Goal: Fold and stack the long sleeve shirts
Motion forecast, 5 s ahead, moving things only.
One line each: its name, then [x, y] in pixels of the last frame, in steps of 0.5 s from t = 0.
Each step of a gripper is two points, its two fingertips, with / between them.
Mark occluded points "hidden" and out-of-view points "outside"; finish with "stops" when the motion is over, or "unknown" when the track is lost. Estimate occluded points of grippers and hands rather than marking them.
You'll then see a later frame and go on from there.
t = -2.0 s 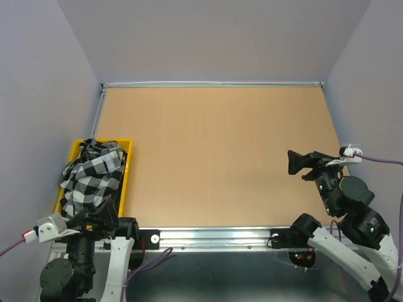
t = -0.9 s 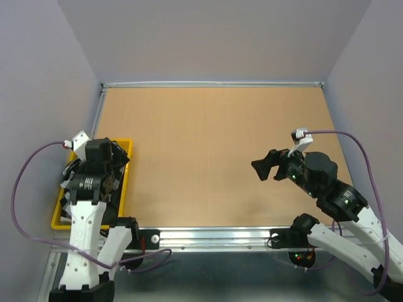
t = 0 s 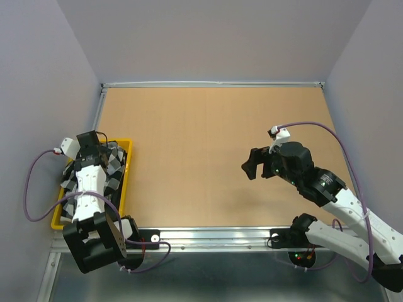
black and white checkered shirt: [93, 177] [90, 174] [146, 127] [202, 80] [236, 112] [231, 144] [229, 149] stops
robot's left gripper: [96, 170]/[104, 155] [89, 147]/[89, 147] [92, 58]/[92, 58] [200, 3]/[200, 3] [214, 77]/[215, 77] [176, 151]/[192, 148] [173, 151]/[189, 148] [170, 144]/[186, 141] [171, 147]/[186, 143] [175, 148]/[187, 144] [182, 143]/[183, 143]
robot's right gripper: [243, 164]/[262, 158] [242, 160]/[262, 154] [243, 151]/[264, 144] [255, 141]/[278, 139] [271, 139]/[293, 139] [257, 140]/[280, 141] [251, 149]/[269, 154] [256, 155]/[269, 160] [255, 157]/[268, 164] [253, 165]/[263, 170] [262, 166]/[262, 166]

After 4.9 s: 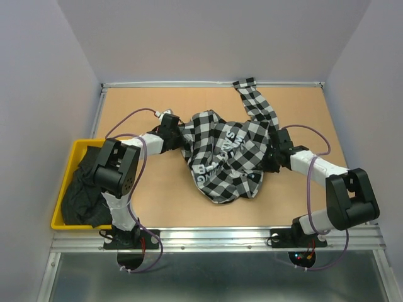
black and white checkered shirt: [229, 149] [232, 143] [230, 145] [229, 147] [230, 146] [234, 144] stops
robot's left gripper: [182, 144]/[184, 143] [169, 141]/[169, 141] [165, 141]/[165, 141] [164, 157]/[164, 157] [167, 162]/[167, 162] [176, 180]/[188, 178] [179, 132]/[195, 127] [186, 116]/[200, 111] [190, 119]/[200, 116] [197, 118]/[197, 118] [191, 126]/[191, 126]
robot's right gripper: [261, 168]/[261, 168] [270, 151]/[271, 152] [254, 147]/[270, 150] [250, 164]/[267, 166] [261, 157]/[272, 160] [268, 134]/[284, 140] [267, 134]/[284, 141] [264, 138]/[280, 145] [264, 140]/[280, 147] [264, 142]/[280, 148] [262, 155]/[278, 163]

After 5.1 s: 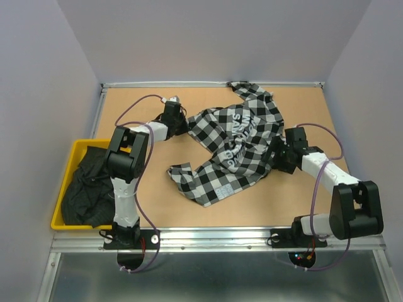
black and white checkered shirt: [234, 145] [226, 148] [221, 147] [218, 139] [215, 82] [224, 101] [230, 123] [234, 143] stops
robot's left gripper: [188, 129]/[188, 129] [174, 146]/[174, 146] [166, 146]/[166, 146] [152, 107]/[152, 107] [112, 57]/[112, 57] [86, 49]/[86, 49] [122, 56]/[122, 56] [154, 108]/[167, 105] [156, 114]/[175, 109] [174, 146]/[191, 144] [179, 155]/[197, 153]
robot's right gripper: [262, 160]/[278, 168] [261, 159]/[274, 168] [262, 162]/[263, 163] [275, 123]/[275, 123] [322, 64]/[322, 64] [378, 48]/[378, 48] [336, 43]/[336, 43] [280, 104]/[288, 107] [250, 116]/[265, 118] [223, 174]/[234, 172] [223, 183]/[231, 182]

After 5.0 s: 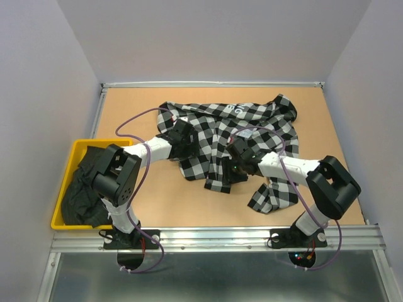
black and white checkered shirt: [234, 143] [236, 140] [236, 135] [237, 130] [234, 142] [234, 142] [234, 142] [232, 136] [230, 135] stops
robot's left gripper: [179, 155]/[197, 153] [180, 156]/[197, 154] [179, 166]/[197, 166] [180, 173]/[197, 174] [177, 176]/[194, 176] [171, 152]/[189, 148] [173, 148]/[190, 143] [167, 125]/[183, 120] [160, 129]/[177, 123] [161, 165]/[176, 160] [166, 164]/[172, 161]
robot's right gripper: [223, 183]/[230, 182] [226, 148]/[226, 148] [249, 52]/[249, 52] [252, 15]/[252, 15] [231, 49]/[247, 45] [248, 102]/[264, 104] [282, 150]/[296, 158] [269, 156]/[282, 164] [269, 146]/[283, 153] [277, 144]/[281, 146] [272, 146]/[276, 149]

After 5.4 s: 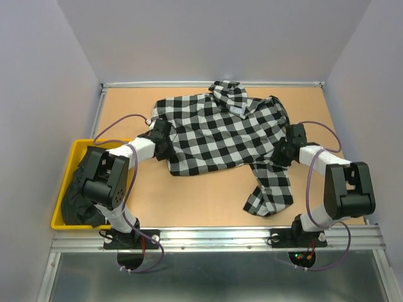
black and white checkered shirt: [229, 135] [227, 139] [227, 140] [227, 140] [230, 140] [232, 143] stops
robot's left gripper: [166, 157]/[172, 155] [164, 150]/[172, 148] [158, 169]/[172, 164] [165, 166]/[174, 161] [170, 164]/[170, 164] [161, 175]/[162, 175] [161, 154]/[178, 149] [178, 159]/[195, 157] [179, 159]/[196, 158] [181, 162]/[197, 161] [180, 166]/[197, 164]
robot's right gripper: [270, 160]/[275, 163] [262, 167]/[273, 172] [264, 134]/[275, 138] [256, 132]/[265, 135] [264, 134]/[272, 138] [278, 144]/[286, 150] [259, 118]/[270, 118] [251, 129]/[261, 127] [254, 119]/[254, 119] [261, 81]/[261, 81] [265, 91]/[269, 89]

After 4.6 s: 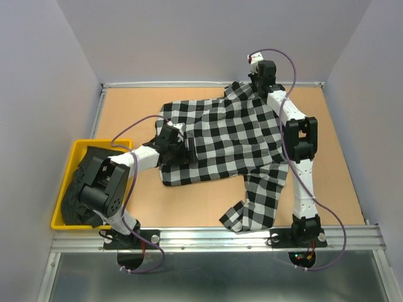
robot's left gripper: [181, 163]/[197, 162] [177, 166]/[194, 165] [169, 125]/[184, 119] [177, 111]/[187, 107] [172, 112]/[182, 107] [162, 108]/[177, 101] [177, 135]/[194, 131] [171, 154]/[188, 150] [162, 155]/[180, 150] [155, 183]/[172, 177] [160, 183]/[173, 177]
robot's right gripper: [261, 82]/[261, 82] [264, 91]/[274, 88] [266, 92]/[275, 93] [259, 108]/[265, 110] [274, 109]/[279, 113] [278, 105]/[288, 111] [265, 123]/[275, 130] [267, 145]/[277, 153] [272, 144]/[286, 154] [281, 155]/[298, 167] [279, 165]/[296, 177]

